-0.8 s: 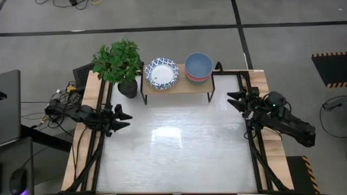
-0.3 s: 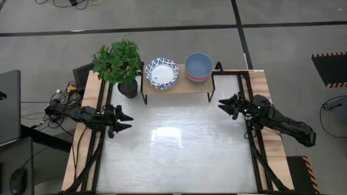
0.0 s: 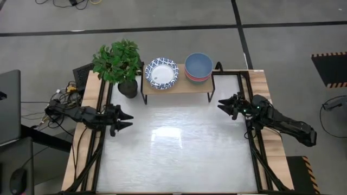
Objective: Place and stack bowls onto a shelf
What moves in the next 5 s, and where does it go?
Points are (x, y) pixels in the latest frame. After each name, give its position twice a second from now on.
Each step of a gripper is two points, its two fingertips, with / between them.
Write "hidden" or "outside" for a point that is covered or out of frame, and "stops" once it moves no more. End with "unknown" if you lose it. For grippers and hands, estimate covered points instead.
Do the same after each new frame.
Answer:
robot's right gripper: (217, 106)/(218, 102) (222, 114)/(219, 107) (222, 119)/(218, 113) (221, 124)/(218, 116) (219, 121)/(217, 112) (217, 118)/(216, 110) stops

